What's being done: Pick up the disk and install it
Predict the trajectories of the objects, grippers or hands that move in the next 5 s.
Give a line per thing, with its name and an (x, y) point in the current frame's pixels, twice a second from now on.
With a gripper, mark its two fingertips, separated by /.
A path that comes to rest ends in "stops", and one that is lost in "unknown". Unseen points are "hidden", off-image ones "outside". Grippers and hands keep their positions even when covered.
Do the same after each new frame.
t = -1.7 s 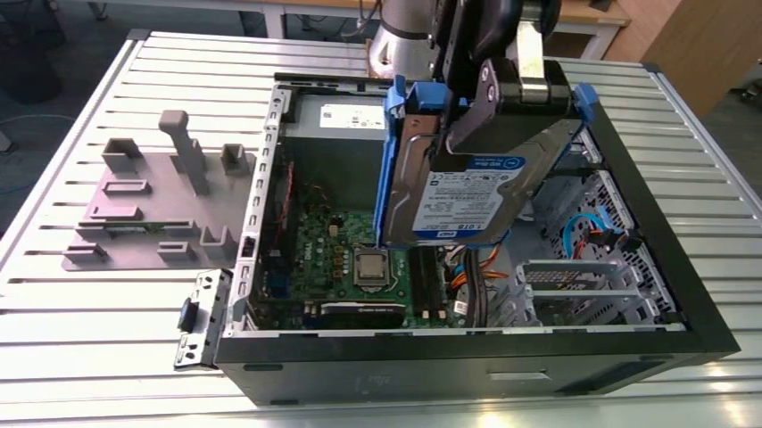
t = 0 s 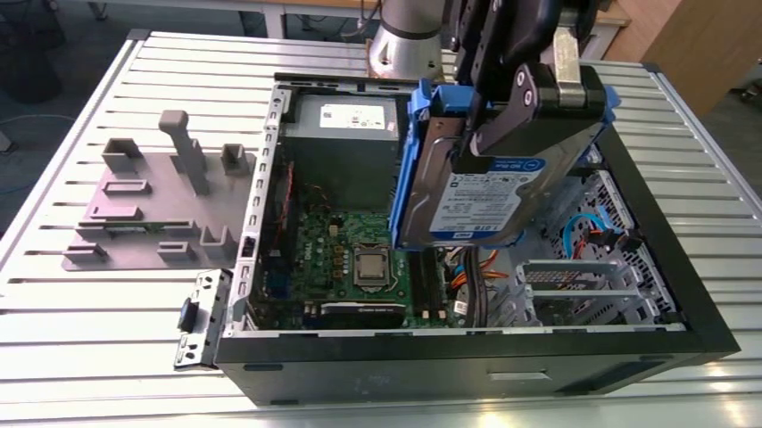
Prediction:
hard drive in blue caddy: (493, 174) (496, 174) (499, 175) (501, 176) (504, 176) (507, 176) (510, 177) (513, 177) (515, 178) stops
gripper: (460, 133)/(467, 165) (463, 134)/(470, 166) (465, 135)/(473, 166) (468, 135)/(475, 167) (470, 135)/(478, 167) (473, 136)/(481, 168) (476, 136)/(484, 168) (478, 136)/(487, 168) (481, 137)/(489, 169) stops

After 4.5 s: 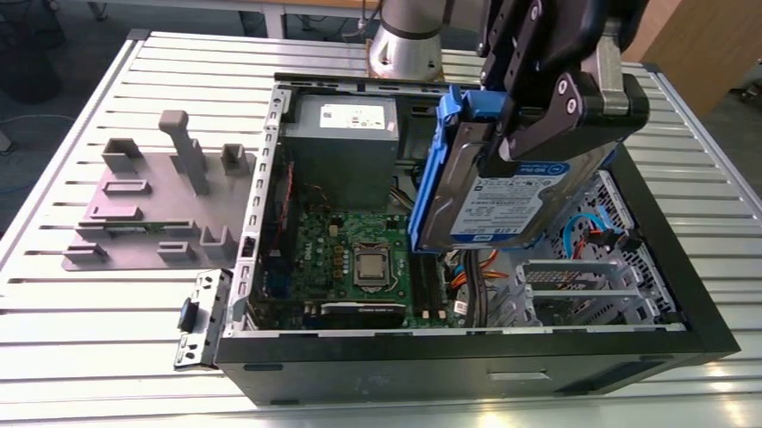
hard drive in blue caddy: (518, 178) (520, 179) (522, 179) (524, 179) (525, 179) (527, 180) (528, 180) stops
gripper: (483, 137)/(492, 169) (485, 138)/(494, 169) (487, 138)/(496, 170) (489, 138)/(498, 170) (490, 139)/(499, 171) (492, 139)/(501, 171) (493, 140)/(503, 171) stops

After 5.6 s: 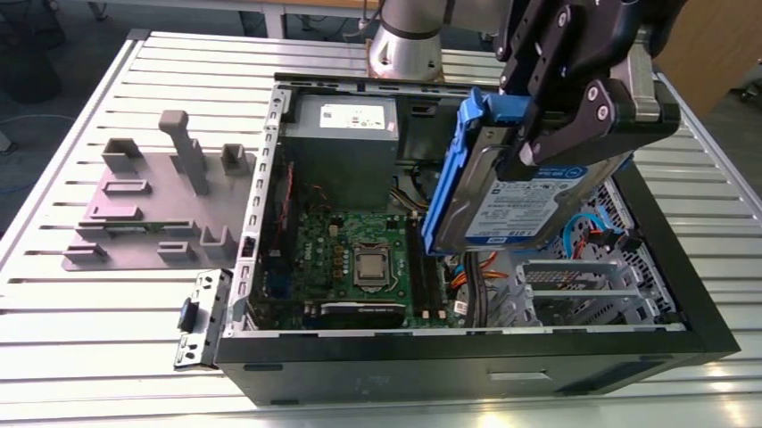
hard drive in blue caddy: (536, 182) (543, 182) (549, 182) (552, 183) (554, 183) (555, 183) (557, 183) stops
gripper: (500, 141)/(510, 172) (508, 141)/(517, 173) (513, 141)/(524, 173) (517, 142)/(527, 173) (519, 142)/(529, 173) (519, 142)/(530, 174) (521, 142)/(532, 174) stops

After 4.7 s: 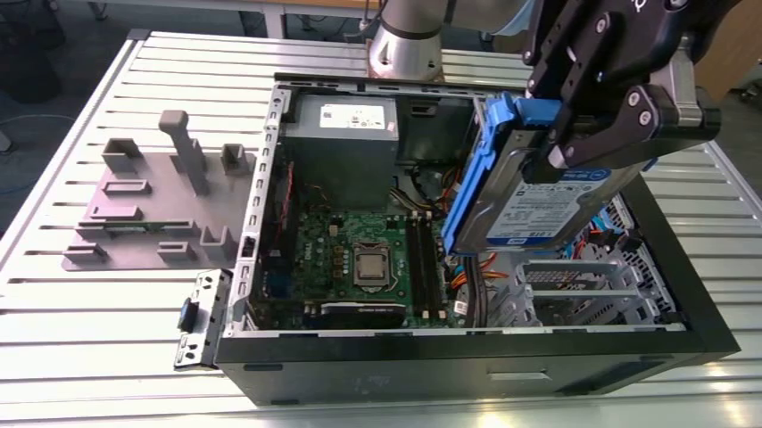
hard drive in blue caddy: (561, 183) (562, 184) (564, 184) (565, 184) (567, 184) (569, 184) (571, 184) (573, 185) stops
gripper: (525, 143)/(536, 174) (526, 143)/(537, 175) (528, 143)/(539, 175) (530, 143)/(541, 175) (531, 143)/(542, 175) (533, 144)/(544, 175) (534, 144)/(545, 175) (538, 144)/(550, 176) stops

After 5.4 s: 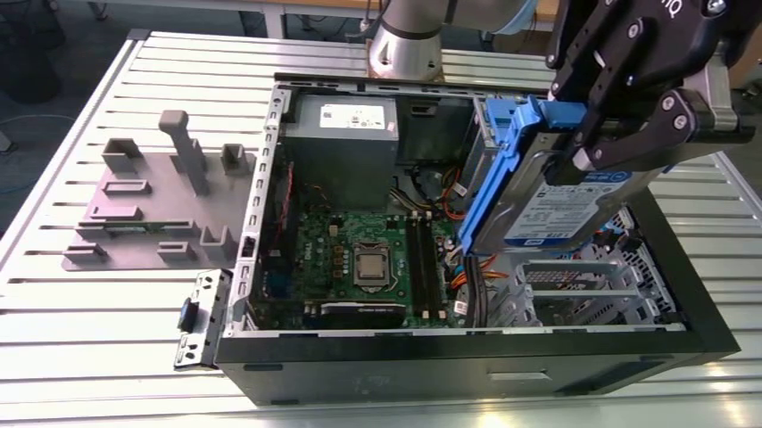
hard drive in blue caddy: (580, 185) (584, 189) (588, 192) (593, 195) (598, 199) (605, 203) (611, 204) (615, 206) (619, 207) (623, 209) (627, 210)
gripper: (546, 145)/(558, 176) (551, 145)/(564, 177) (556, 149)/(569, 181) (561, 156)/(573, 188) (567, 160)/(580, 193) (575, 163)/(589, 195) (581, 165)/(595, 198) (585, 166)/(600, 199) (590, 168)/(605, 201) (594, 169)/(609, 202) (598, 170)/(613, 203)

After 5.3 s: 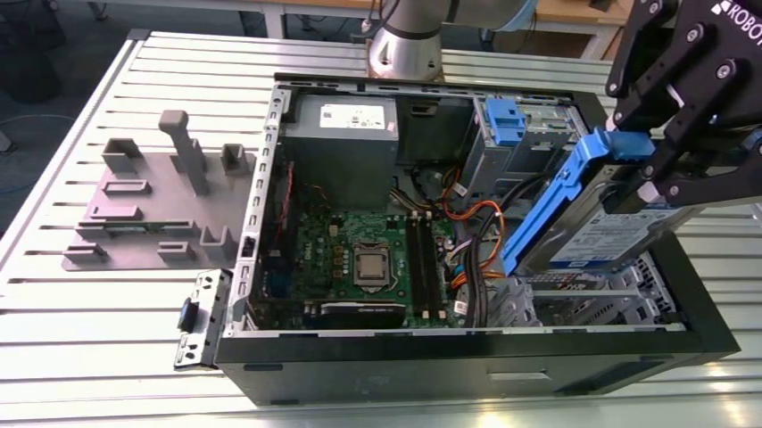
hard drive in blue caddy: (630, 210) (633, 211) (636, 211) (638, 212) (641, 213) (643, 214) (646, 215) (651, 216) (656, 218) (663, 219) (668, 220)
gripper: (601, 171)/(616, 204) (605, 171)/(620, 205) (608, 172)/(623, 206) (611, 173)/(626, 206) (613, 174)/(629, 207) (616, 175)/(632, 208) (619, 176)/(636, 210) (624, 178)/(641, 212) (631, 180)/(648, 214) (638, 182)/(655, 216) (646, 183)/(664, 216)

